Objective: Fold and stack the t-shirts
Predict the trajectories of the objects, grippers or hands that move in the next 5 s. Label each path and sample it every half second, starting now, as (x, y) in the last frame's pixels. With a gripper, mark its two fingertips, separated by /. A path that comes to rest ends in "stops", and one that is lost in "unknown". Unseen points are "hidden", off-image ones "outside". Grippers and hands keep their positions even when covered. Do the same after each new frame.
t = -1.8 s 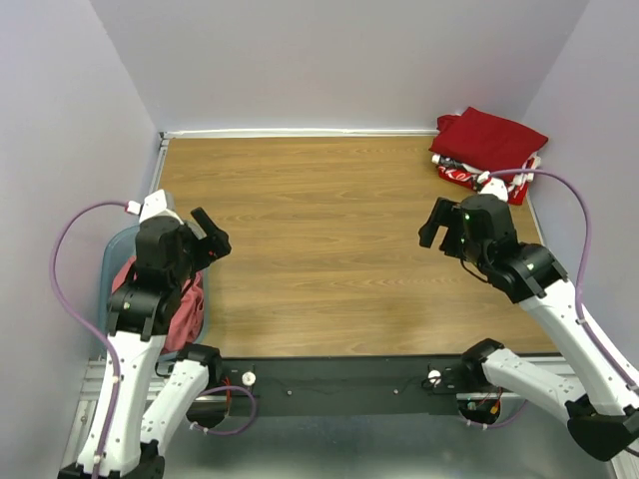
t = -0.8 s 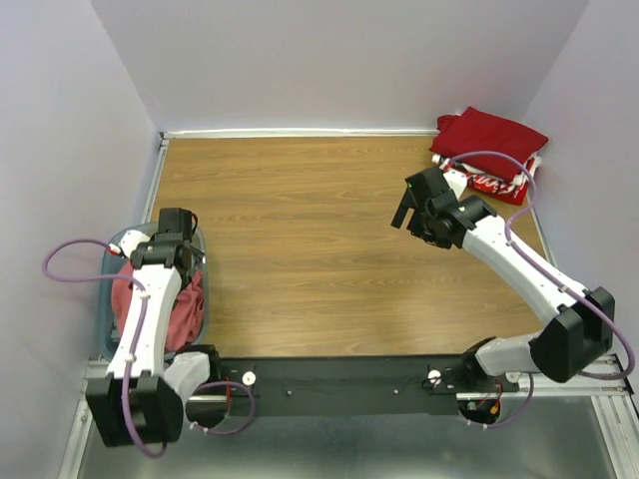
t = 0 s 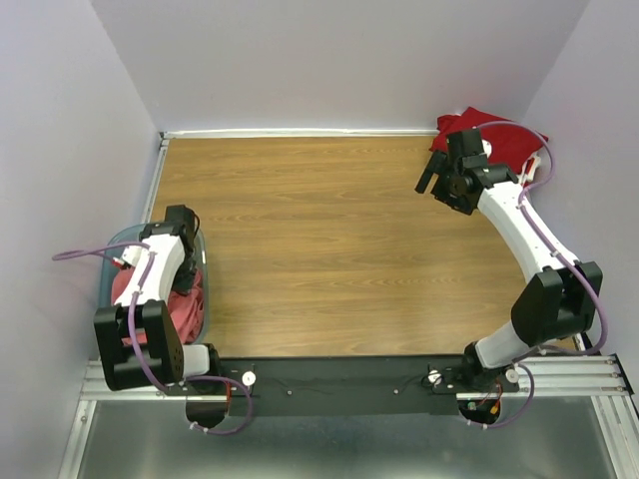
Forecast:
pink t-shirt: (159, 303) (168, 212) (263, 180) (341, 220) (357, 241) (357, 241) (357, 241) (359, 241) (348, 218) (343, 201) (346, 204)
robot's left gripper: (182, 293)/(182, 293) (148, 172)/(148, 172) (247, 82)/(247, 82) (250, 206)/(276, 197) (277, 243)/(305, 242) (283, 277)/(310, 277) (290, 276)/(315, 276) (303, 278)/(311, 279) (298, 217)/(298, 217) (263, 160)/(263, 160) (281, 161)/(306, 164)
robot's right gripper: (420, 191)/(450, 205) (420, 185)/(450, 199) (426, 177)/(456, 193) (416, 212)/(444, 225) (409, 249)/(435, 262) (415, 276)/(433, 287) (418, 280)/(431, 287) (423, 287)/(424, 287) (434, 224)/(434, 224) (495, 164)/(495, 164) (479, 209)/(479, 209)

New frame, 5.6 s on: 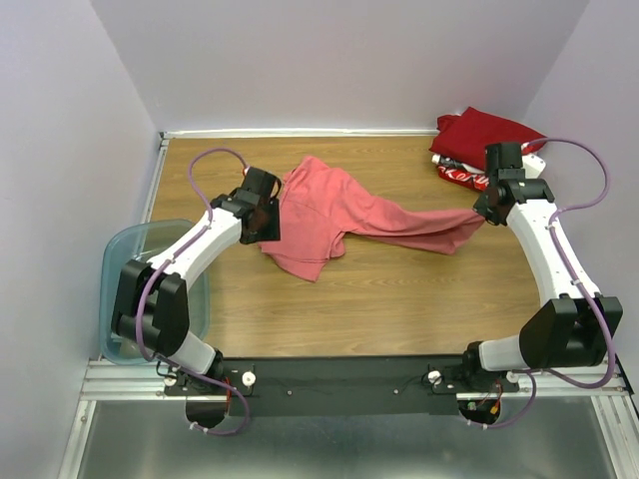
pink t-shirt: (349, 217) (349, 217) (349, 217) (349, 217) (350, 217) (349, 209) (339, 173) (324, 144) (326, 153) (354, 203) (351, 117)
robot's left gripper: (259, 239)/(276, 238) (265, 246)/(279, 244) (260, 251)/(274, 249) (263, 252)/(270, 251) (266, 250)/(266, 250) (259, 205)/(259, 205) (208, 47)/(208, 47) (160, 29)/(160, 29) (98, 5)/(98, 5) (245, 41)/(245, 41) (220, 4)/(220, 4)
robot's right gripper: (489, 215)/(489, 215) (486, 214)/(486, 214) (484, 215)/(484, 215) (483, 215)/(483, 215) (486, 216)/(486, 216) (492, 203)/(492, 203) (493, 124)/(493, 124) (530, 83)/(530, 83) (609, 63)/(609, 63) (509, 108)/(509, 108) (519, 79)/(519, 79)

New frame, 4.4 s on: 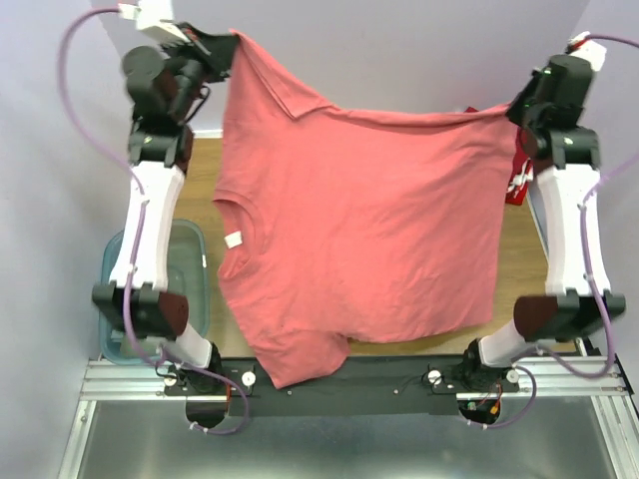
pink t-shirt: (354, 220) (352, 134) (340, 114) (349, 178) (357, 239) (356, 258) (356, 258) (356, 258) (357, 255) (358, 241) (356, 228)
robot's left gripper: (234, 34)/(234, 34) (230, 6)/(230, 6) (148, 42)/(148, 42) (113, 22)/(113, 22) (248, 60)/(257, 59) (271, 99)/(300, 97) (273, 205)/(301, 201) (272, 227)/(300, 222) (279, 226)/(306, 221) (282, 207)/(308, 201) (284, 187)/(309, 181)
robot's right gripper: (520, 101)/(520, 101) (515, 82)/(515, 82) (577, 77)/(577, 77) outside (507, 146)/(507, 146) (471, 136)/(500, 151) (441, 194)/(468, 208) (430, 224)/(455, 241) (426, 230)/(450, 247) (425, 209)/(448, 227) (424, 195)/(447, 211)

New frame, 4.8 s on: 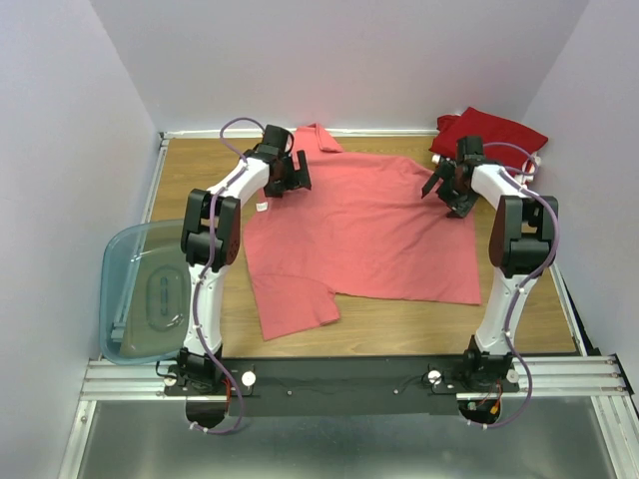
pink t-shirt: (356, 229) (356, 227) (356, 227) (357, 225) (358, 218) (355, 208) stops
robot's left gripper: (283, 194)/(308, 188) (282, 180)/(308, 175) (275, 220)/(303, 218) (277, 230)/(305, 227) (287, 211)/(313, 207) (285, 189)/(311, 184) (269, 179)/(298, 175) (256, 226)/(286, 221) (256, 232)/(285, 226) (256, 234)/(285, 229) (253, 247)/(284, 242)
robot's right gripper: (424, 198)/(447, 215) (423, 193)/(447, 208) (415, 214)/(441, 228) (412, 235)/(439, 249) (411, 218)/(436, 232) (408, 194)/(431, 208) (425, 193)/(450, 209) (467, 235)/(485, 249) (470, 244)/(481, 252) (468, 248)/(477, 254) (473, 249)/(473, 250)

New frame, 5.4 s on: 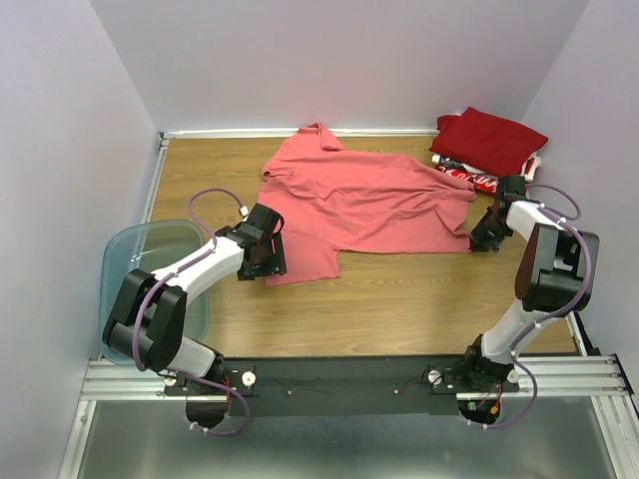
pink t-shirt: (353, 204) (353, 204) (353, 204) (355, 205) (357, 211) (357, 219) (355, 227) (359, 219) (358, 211) (358, 204) (358, 203)
robot's left gripper: (256, 277)/(280, 273) (261, 280)/(276, 277) (266, 279)/(274, 278) (274, 277)/(274, 277) (267, 274)/(267, 274) (261, 284)/(261, 284) (260, 290)/(260, 290) (274, 243)/(274, 243) (287, 200)/(287, 200) (281, 175)/(281, 175) (284, 174)/(284, 174)
robot's right gripper: (473, 249)/(473, 249) (473, 249)/(473, 249) (473, 249)/(473, 249) (474, 250)/(474, 250) (475, 272)/(475, 272) (477, 282)/(477, 282) (475, 290)/(475, 290) (475, 268)/(475, 268) (473, 253)/(473, 253) (473, 239)/(473, 239) (473, 234)/(473, 234)

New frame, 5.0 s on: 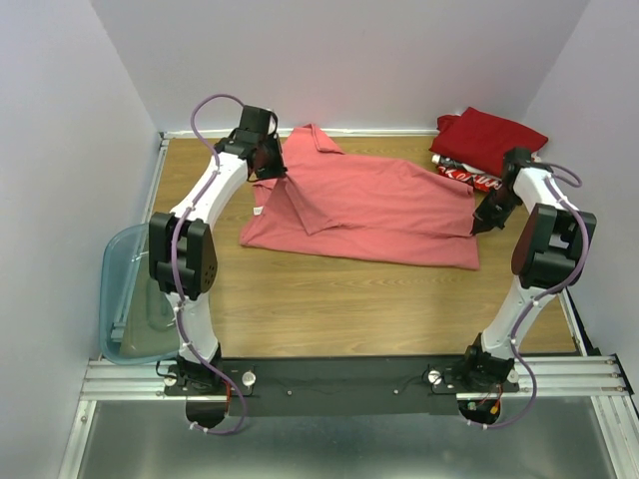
pink t-shirt: (358, 203) (358, 202) (358, 203) (358, 203) (358, 203) (358, 203) (358, 203) (358, 208) (356, 220) (352, 227) (349, 233)
robot's left gripper: (284, 174)/(284, 174) (284, 165)/(284, 165) (262, 191)/(290, 184) (249, 229)/(276, 223) (245, 238)/(269, 232) (245, 235)/(265, 231) (255, 233)/(257, 232) (254, 238)/(254, 238) (246, 257)/(246, 257) (237, 259)/(237, 259) (220, 266)/(239, 260)
robot's right gripper: (473, 234)/(473, 234) (474, 233)/(474, 233) (467, 220)/(489, 235) (465, 258)/(482, 269) (467, 262)/(478, 269) (467, 269)/(475, 275) (470, 269)/(470, 269) (470, 274)/(470, 274) (469, 292)/(469, 292) (466, 298)/(466, 298) (461, 298)/(471, 307)

